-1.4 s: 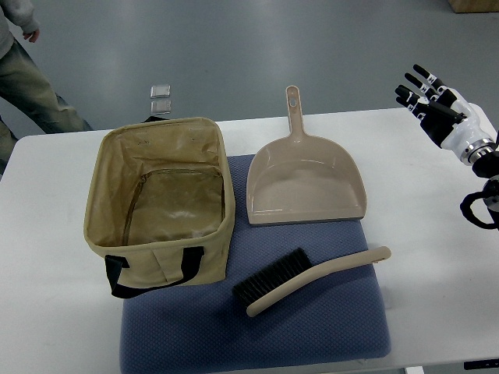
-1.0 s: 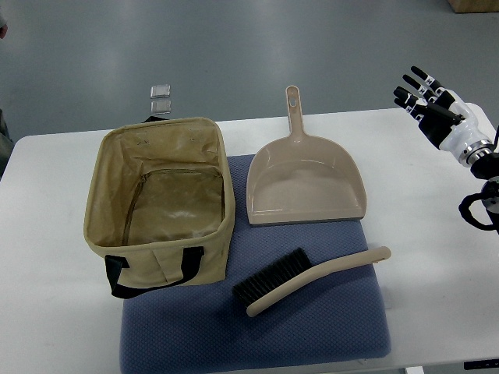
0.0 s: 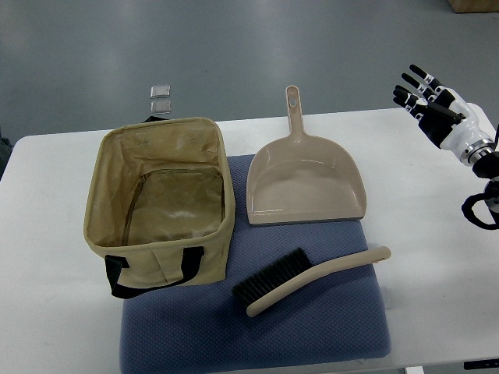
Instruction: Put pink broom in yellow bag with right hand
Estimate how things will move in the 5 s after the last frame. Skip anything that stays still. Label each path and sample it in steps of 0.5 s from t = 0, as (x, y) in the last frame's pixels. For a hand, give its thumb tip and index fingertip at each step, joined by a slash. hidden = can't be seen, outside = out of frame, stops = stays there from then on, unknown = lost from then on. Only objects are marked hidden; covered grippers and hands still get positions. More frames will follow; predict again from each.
pink broom with black bristles: (306, 280) (306, 280) (306, 280) (306, 280) (306, 280) (306, 280) (306, 280) (306, 280) (306, 280) (304, 278) (318, 227)
white and black robot hand (right): (409, 102)/(410, 66) (409, 99)/(408, 63) (410, 97)/(407, 59) (404, 105)/(397, 65) (371, 158)/(354, 107) (357, 210)/(324, 155) (359, 253)/(313, 201) (352, 275)/(306, 228) (350, 280)/(315, 247) (347, 267)/(328, 251) (361, 210)/(348, 198)

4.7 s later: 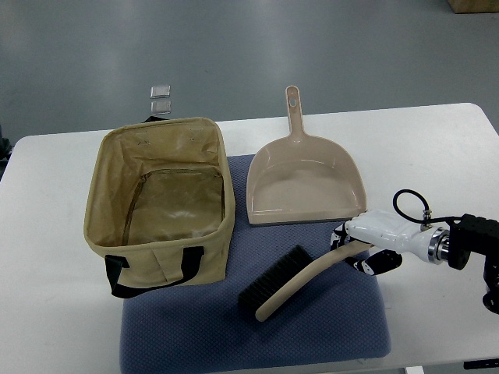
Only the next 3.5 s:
pink broom with black bristles: (303, 277) (327, 194) (325, 99) (239, 94) (177, 164) (180, 192) stops
white and black robot hand (right): (345, 260)/(332, 248) (372, 176)/(359, 165) (375, 82)/(362, 68) (289, 64)/(273, 52) (223, 126)/(200, 111) (235, 154)/(185, 108) (298, 90)/(290, 27) (389, 77)/(410, 46)

